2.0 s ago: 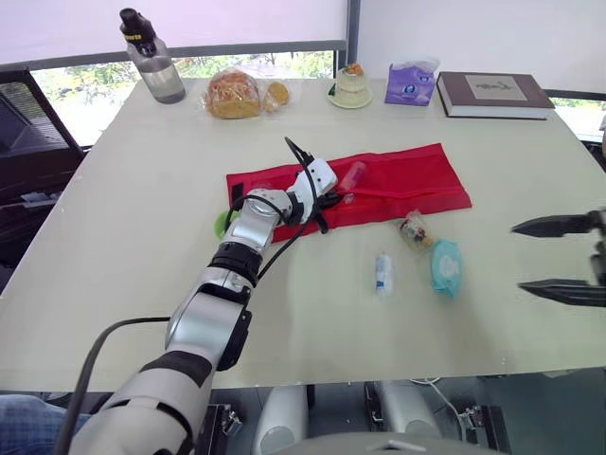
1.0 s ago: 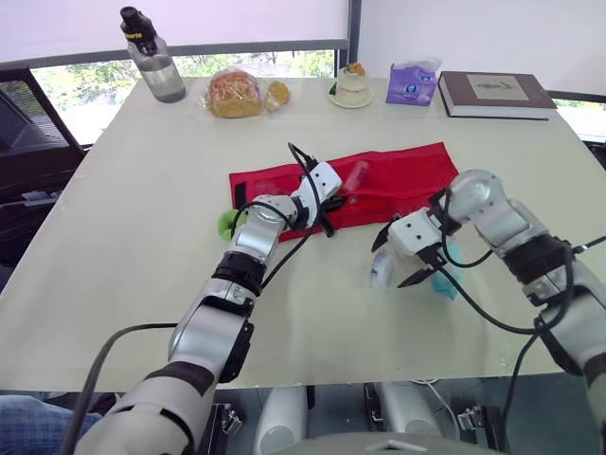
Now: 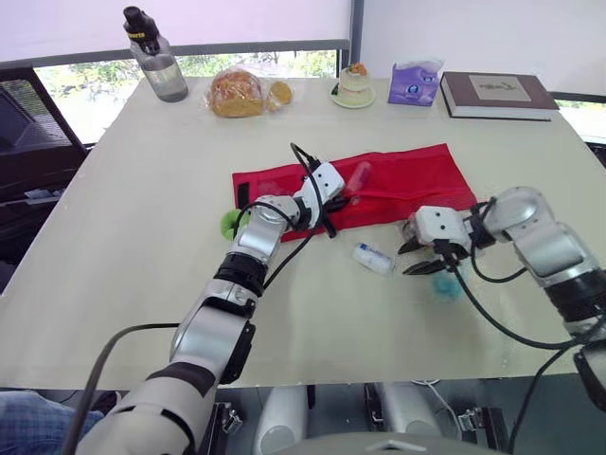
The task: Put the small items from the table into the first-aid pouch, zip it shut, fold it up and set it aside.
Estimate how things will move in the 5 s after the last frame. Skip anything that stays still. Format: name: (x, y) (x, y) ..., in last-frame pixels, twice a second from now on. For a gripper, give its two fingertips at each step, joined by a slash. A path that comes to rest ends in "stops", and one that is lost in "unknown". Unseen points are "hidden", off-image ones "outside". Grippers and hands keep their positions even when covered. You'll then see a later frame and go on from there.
white wrapped bandage roll: (374, 259) (376, 257) (377, 257) (377, 219) hidden hidden hidden (362, 200) (364, 201) hidden hidden
right gripper: (397, 253)/(401, 273) (391, 241)/(380, 274) (384, 249)/(376, 264) (386, 219)/(379, 227) (375, 202)/(369, 209) (361, 191)/(356, 198) (372, 190)/(357, 209) (381, 193)/(361, 216) (381, 206)/(377, 210) (357, 200)/(353, 204) (353, 201)/(349, 205)

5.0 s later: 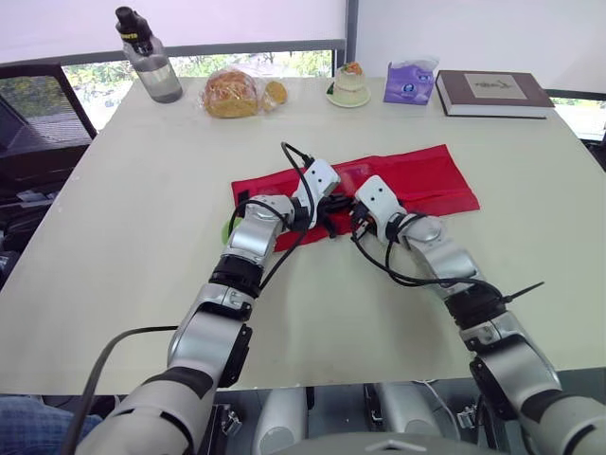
tan wrapped bandage roll: hidden (419, 234) (419, 234) (419, 234) (419, 234) (419, 234) (419, 234) (421, 229) (404, 219) (396, 210) (395, 204)
left gripper: (351, 197)/(353, 201) (350, 200)/(352, 204) (350, 200)/(351, 204) (349, 199)/(351, 203) (347, 199)/(349, 203) (347, 199)/(349, 203) (348, 199)/(350, 203) (349, 199)/(351, 203) (355, 200)/(357, 204) (359, 201)/(361, 205) (363, 204)/(365, 208)
right gripper: (353, 201)/(349, 205) (370, 195)/(365, 198) (516, 212)/(500, 244) outside outside outside (440, 222)/(421, 251) (426, 228)/(417, 241) (406, 216)/(398, 227) (398, 206)/(389, 216) (396, 199)/(388, 209)

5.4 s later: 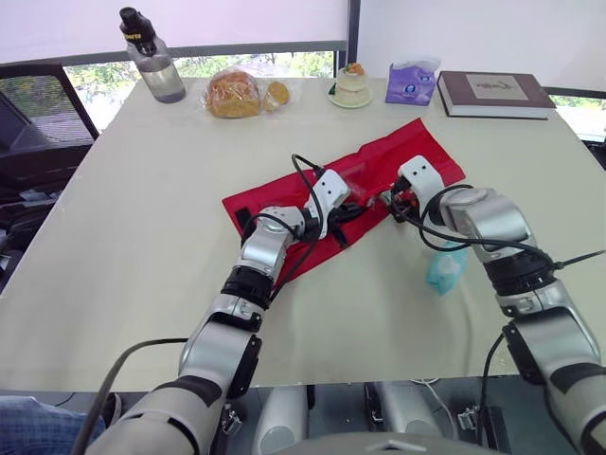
red first-aid pouch: (344, 198) (347, 199) (351, 201) (354, 203) (355, 205) (347, 206) (346, 208) (324, 207) (290, 209) stops
white wrapped bandage roll: (354, 191) (357, 193) (359, 195) (360, 197) (361, 198) (357, 199) (356, 201) (322, 201) (282, 202) hidden hidden
tan wrapped bandage roll: (395, 199) (387, 203) (387, 204) (387, 205) (386, 205) (378, 204) hidden hidden hidden hidden hidden
green plush ring zipper pull: hidden hidden hidden hidden hidden (268, 274) (265, 275) hidden (154, 241) (156, 231) (157, 222)
left gripper: (365, 206)/(367, 209) (368, 209)/(370, 212) (369, 210)/(371, 214) (370, 212)/(372, 216) (370, 213)/(372, 217) (367, 211)/(369, 215) (365, 215)/(366, 219) (318, 214)/(320, 218) (274, 214)/(276, 218) (307, 202)/(312, 220) (340, 190)/(348, 222)
right gripper: (395, 193)/(387, 203) (383, 191)/(377, 202) (393, 198)/(387, 207) (402, 205)/(396, 212) (406, 208)/(400, 214) (383, 198)/(379, 204) (413, 196)/(408, 199) (562, 209)/(543, 229) (604, 226)/(581, 246) (582, 217)/(558, 250) (559, 208)/(535, 255)

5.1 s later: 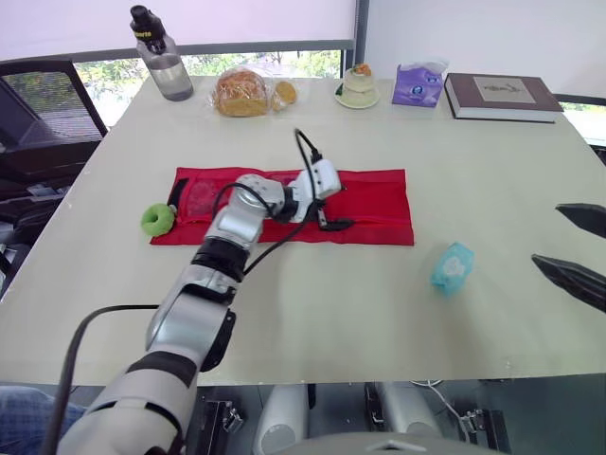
red first-aid pouch: (286, 207) (287, 206) (289, 206) (299, 206) (309, 206) (312, 206) (322, 208) (330, 212) stops
light blue wipes pack: (453, 269) (453, 269) (453, 270) (454, 270) (456, 268) (452, 256) (429, 226) (422, 218) (420, 212) (420, 206) (416, 198)
green plush ring zipper pull: (157, 220) (157, 220) (159, 221) (170, 223) (181, 225) (184, 226) (194, 225) (204, 224) stops
left gripper: (347, 188)/(355, 223) (357, 198)/(361, 216) (366, 205)/(368, 211) (379, 204)/(380, 208) (391, 200)/(393, 203) (394, 199)/(396, 203) (405, 204)/(407, 208) (417, 211)/(419, 215) (419, 209)/(421, 213) (419, 211)/(421, 215) (416, 199)/(424, 217)
right gripper: (555, 207)/(530, 256) (561, 210)/(534, 259) (567, 217)/(532, 259) (531, 242)/(489, 263) (472, 269)/(438, 274) (461, 259)/(442, 265) (436, 226)/(420, 237) (424, 211)/(412, 225) (426, 210)/(415, 223) (430, 217)/(423, 224) (448, 224)/(435, 229)

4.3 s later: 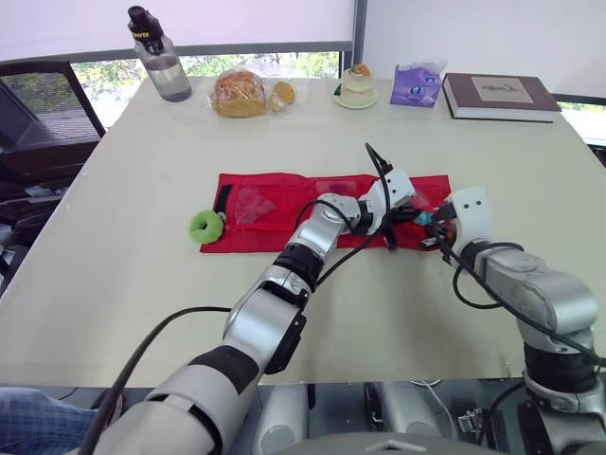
red first-aid pouch: (330, 213) (332, 213) (328, 213) (328, 215) (361, 218) (399, 222) (409, 223) (407, 223) (409, 224) (419, 225) (433, 226)
white wrapped bandage roll: hidden hidden hidden (325, 209) (357, 212) (395, 217) (403, 218) (401, 217) (404, 218) (413, 219) (425, 220)
light blue wipes pack: (419, 210) (421, 199) (409, 197) (410, 197) (442, 199) (480, 203) (488, 205) (485, 204) (488, 205) (497, 205) (508, 204)
green plush ring zipper pull: (205, 227) (207, 227) (200, 230) (200, 231) (233, 236) (271, 239) (282, 240) (280, 240) (283, 241) (293, 243) (311, 245)
left gripper: (419, 210)/(420, 214) (420, 211)/(422, 215) (409, 180)/(427, 219) (340, 189)/(349, 233) (311, 187)/(318, 235) (311, 185)/(319, 233) (280, 195)/(295, 226) (266, 203)/(280, 214) (300, 204)/(301, 210) (317, 212)/(317, 216) (330, 217)/(330, 222)
right gripper: (433, 216)/(425, 226) (426, 217)/(420, 222) (482, 235)/(457, 241) (464, 235)/(436, 241) (485, 236)/(470, 241) (524, 243)/(515, 250) (514, 226)/(490, 248) (465, 201)/(433, 243) (423, 195)/(399, 246) (399, 203)/(378, 255) (352, 223)/(337, 273)

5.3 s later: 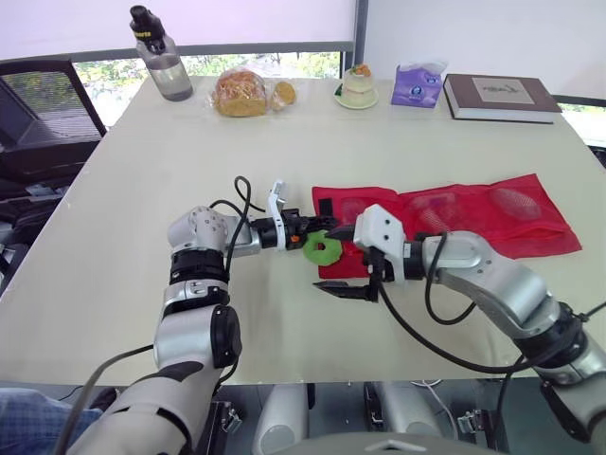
red first-aid pouch: (441, 227) (441, 226) (441, 226) (432, 226) (431, 225) (406, 229) (386, 229) (361, 229) (365, 229) (381, 229) (400, 227)
white wrapped bandage roll: (432, 221) (433, 221) (434, 221) (427, 219) (423, 216) (405, 222) (383, 224) (358, 224) (361, 224) (376, 225) (394, 227)
light blue wipes pack: (515, 204) (516, 205) (516, 206) (508, 202) (505, 200) (487, 202) (469, 206) (445, 206) (449, 208) (461, 208) (475, 204)
green plush ring zipper pull: (322, 246) (326, 250) (326, 249) (364, 230) (430, 228) (518, 232) (554, 234) (528, 233) (532, 239) (547, 234) (564, 222)
left gripper: (338, 220)/(338, 225) (339, 222)/(339, 226) (338, 222)/(338, 227) (329, 223)/(329, 227) (329, 227)/(329, 230) (304, 230)/(304, 234) (278, 230)/(278, 234) (255, 230)/(255, 234) (254, 198)/(261, 220) (269, 181)/(277, 216) (292, 179)/(296, 220)
right gripper: (324, 235)/(312, 283) (323, 249)/(319, 284) (332, 253)/(330, 266) (371, 233)/(366, 237) (438, 230)/(433, 234) (524, 234)/(519, 238) (559, 237)/(553, 242) (583, 249)/(554, 239) (540, 254)/(508, 244) (524, 246)/(498, 241) (536, 231)/(519, 230)

